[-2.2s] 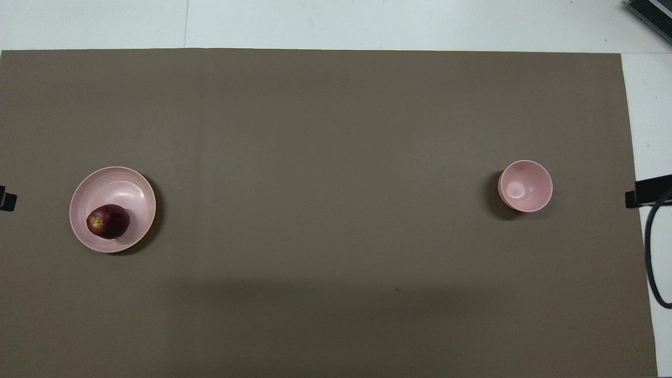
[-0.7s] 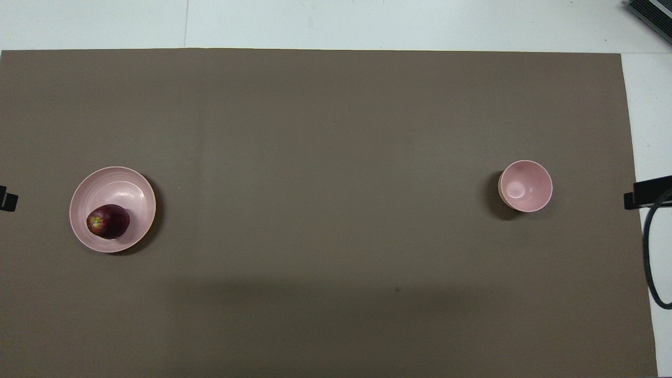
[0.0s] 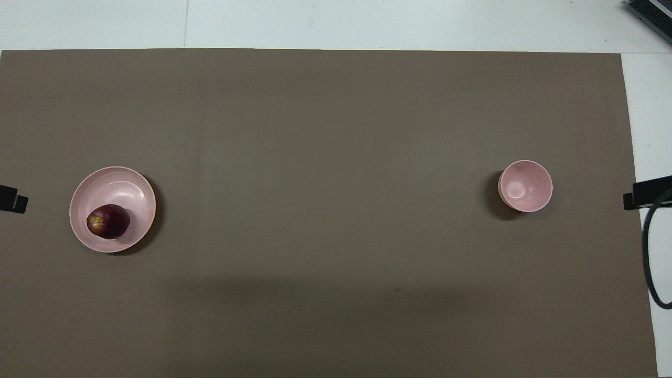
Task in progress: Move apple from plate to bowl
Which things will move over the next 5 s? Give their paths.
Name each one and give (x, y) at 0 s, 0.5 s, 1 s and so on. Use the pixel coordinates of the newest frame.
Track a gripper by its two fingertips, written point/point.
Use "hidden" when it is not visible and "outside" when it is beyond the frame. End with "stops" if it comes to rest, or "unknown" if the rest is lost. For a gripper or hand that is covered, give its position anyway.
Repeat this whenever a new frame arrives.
dark red apple: (108, 222) (108, 222) (108, 222) (108, 222) (108, 222) (108, 221) (111, 216) (138, 212) (197, 213) (268, 208) (325, 198)
robot's left gripper: (19, 204)/outside (56, 209)/outside (87, 211)/(38, 207) (106, 220)/(63, 216) (117, 220)/(77, 218) (119, 220)/(82, 219) (117, 213)/(89, 212) (140, 204)/(114, 205) (207, 208)/(184, 209) (273, 198)/(255, 206) (328, 187)/(313, 199)
robot's right gripper: outside/(633, 202) outside/(632, 205) outside/(634, 215) outside/(633, 215) outside/(633, 215) outside/(632, 215) outside/(632, 215) outside/(620, 215) (626, 219)/(574, 207) (557, 220)/(514, 191) (493, 221)/(460, 177)

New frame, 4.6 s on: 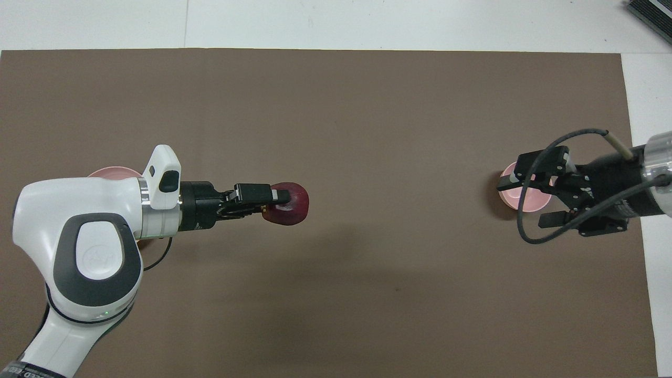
dark red apple: (285, 204) (339, 196) (362, 199) (380, 204) (388, 208) (392, 210) (394, 211) (395, 211) (418, 206) (475, 198) (518, 193)
robot's left gripper: (286, 195)/(270, 204) (340, 187)/(324, 199) (367, 190)/(349, 202) (382, 196)/(363, 207) (391, 201)/(371, 213) (397, 201)/(376, 213) (395, 200)/(375, 212) (396, 199)/(374, 214) (380, 184)/(353, 202) (353, 176)/(325, 191) (294, 195)/(257, 202)
robot's right gripper: (543, 219)/(504, 185) (481, 221)/(452, 175) (442, 227)/(417, 180) (421, 225)/(397, 178) (408, 223)/(385, 176) (402, 229)/(377, 182) (398, 227)/(376, 188) (399, 228)/(378, 190) (417, 221)/(396, 183) (486, 203)/(461, 174) (535, 192)/(502, 180)

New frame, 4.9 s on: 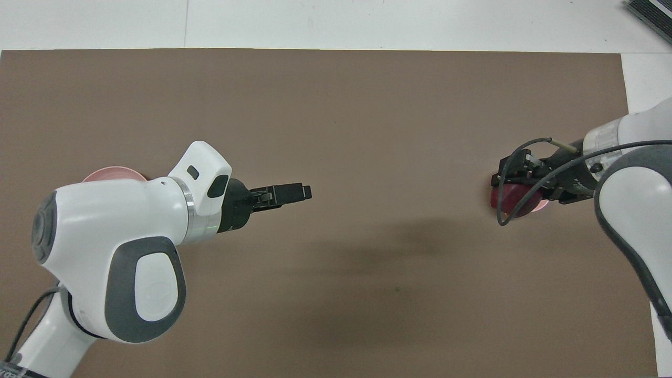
dark red apple: (516, 196) (529, 181) (536, 176) (534, 178) (528, 181) (524, 184) (523, 186) stops
robot's left gripper: (307, 191)/(272, 199) (228, 198)/(186, 199) (134, 182)/(80, 177) (71, 190)/(9, 184) (59, 191)/outside (55, 192)/outside stops
robot's right gripper: (528, 196)/(495, 182) (552, 169)/(518, 167) (549, 169)/(517, 170) (548, 171)/(517, 172) (544, 176)/(514, 177) (542, 178)/(512, 179) (540, 180)/(510, 180) stops

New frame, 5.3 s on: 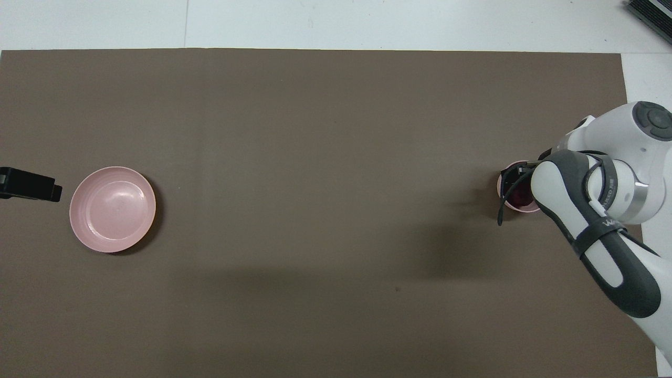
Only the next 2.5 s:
robot's left gripper: (54, 193)/outside (54, 193)/outside (54, 193)/outside (54, 193)/outside (54, 206)/outside (49, 207)/outside
robot's right gripper: (542, 182)/(506, 182) (553, 173)/(516, 173) (597, 168)/(551, 166) (663, 171)/(606, 168) outside/(657, 184) outside/(653, 194)

